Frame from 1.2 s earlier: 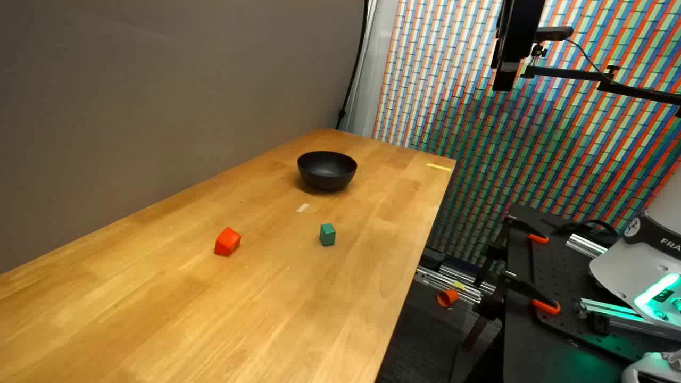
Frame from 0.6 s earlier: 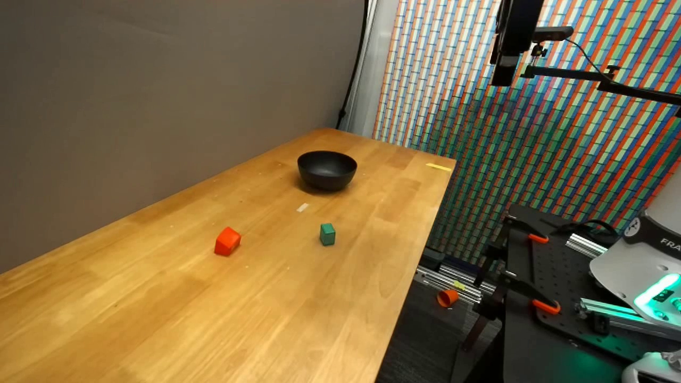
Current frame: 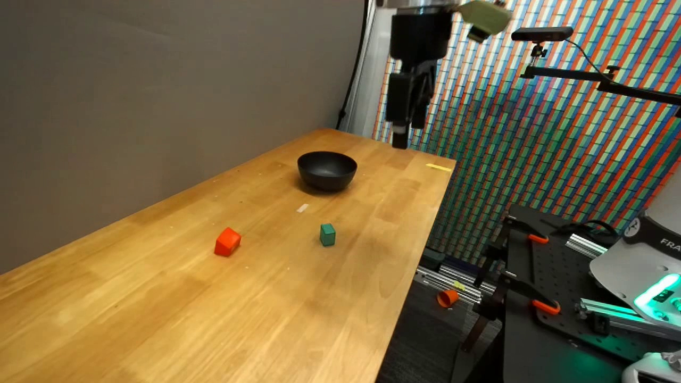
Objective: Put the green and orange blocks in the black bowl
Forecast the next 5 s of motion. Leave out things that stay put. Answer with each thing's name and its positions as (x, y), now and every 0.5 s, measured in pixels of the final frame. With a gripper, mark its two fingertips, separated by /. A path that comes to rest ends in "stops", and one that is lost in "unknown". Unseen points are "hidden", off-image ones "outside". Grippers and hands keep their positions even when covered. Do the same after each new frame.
green block: (328, 234) (328, 234) (328, 234) (328, 234) (329, 227) (333, 199) (337, 172) (341, 151) hidden hidden hidden
gripper: (416, 127)/(400, 145) (357, 180)/(331, 197) (329, 204)/(298, 218) (333, 213)/(301, 226) (348, 226)/(317, 240) (343, 235)/(329, 241) (348, 183)/(338, 188) (352, 145)/(343, 151) (348, 146)/(339, 152) (331, 166)/(307, 178) (298, 194)/(268, 207)

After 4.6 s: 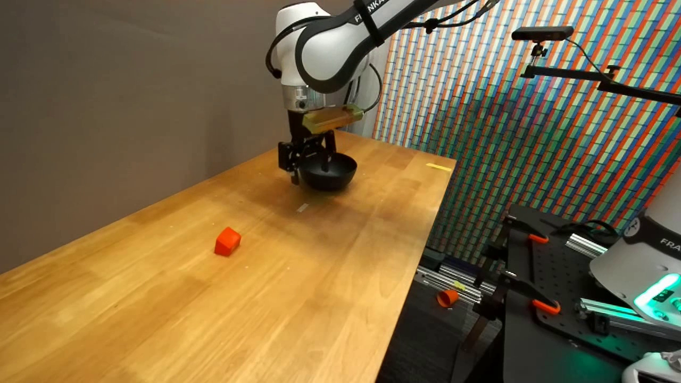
orange block: (228, 242) (228, 242) (228, 242) (228, 242) (228, 242) (230, 238) (251, 194) (278, 156) (302, 136) (318, 164) (316, 177)
gripper: (324, 172)/(297, 184) (293, 199)/(263, 213) (273, 227)/(245, 246) (267, 241)/(245, 264) (250, 229)/(228, 253) (236, 233)/(223, 247) (252, 192)/(244, 204) (288, 145)/(278, 155) (311, 129)/(300, 138) (327, 129)/(307, 142) (317, 127)/(290, 138)

